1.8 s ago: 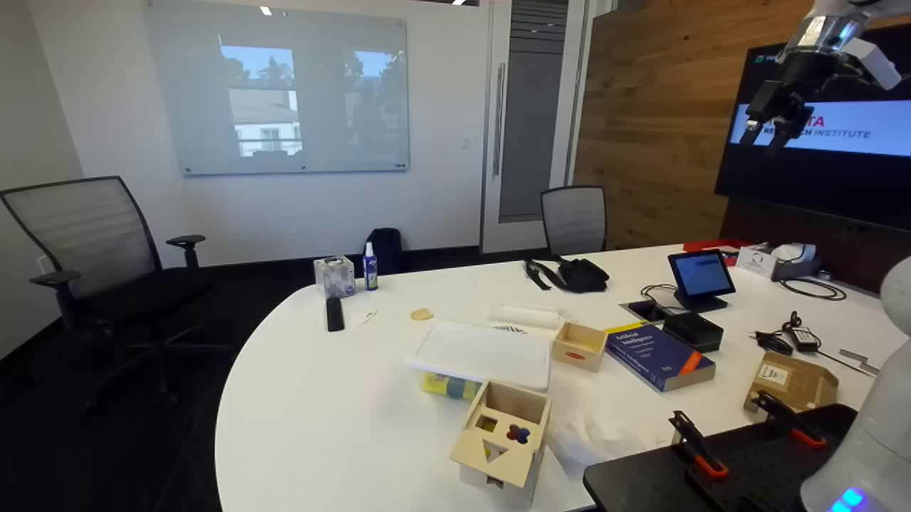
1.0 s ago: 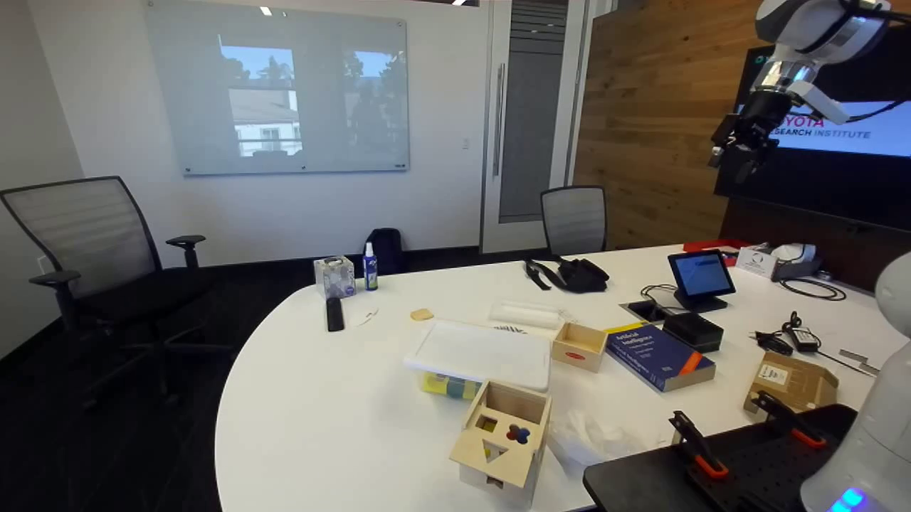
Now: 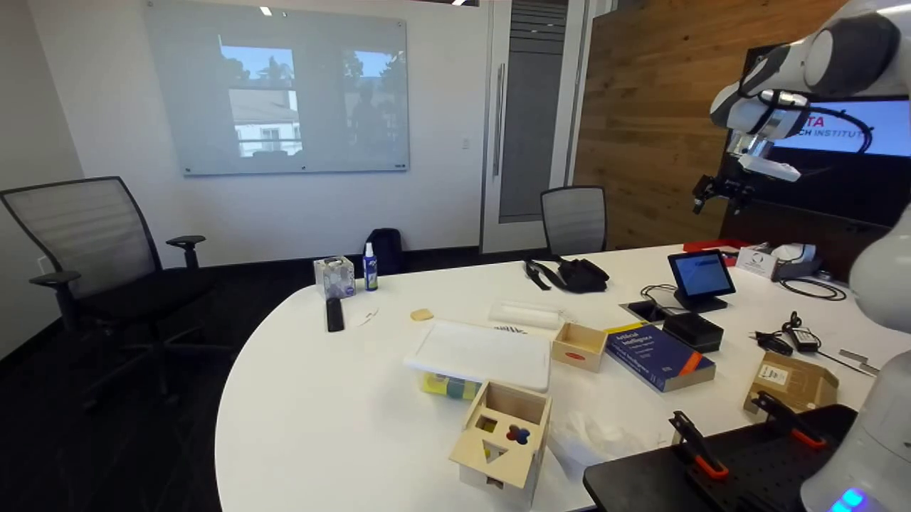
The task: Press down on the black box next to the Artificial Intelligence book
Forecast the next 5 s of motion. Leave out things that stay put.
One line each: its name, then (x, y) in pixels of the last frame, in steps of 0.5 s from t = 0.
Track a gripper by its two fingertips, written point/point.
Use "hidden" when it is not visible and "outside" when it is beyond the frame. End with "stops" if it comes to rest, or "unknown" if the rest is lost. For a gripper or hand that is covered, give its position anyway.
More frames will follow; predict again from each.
gripper: (724, 220)/(696, 213) (730, 250)/(701, 244) (729, 284)/(700, 279) (719, 308)/(696, 306) (706, 311)/(699, 311) (705, 315)/(705, 315) (710, 314)/(701, 313) (708, 311)/(689, 308) (694, 310)/(691, 310) stops

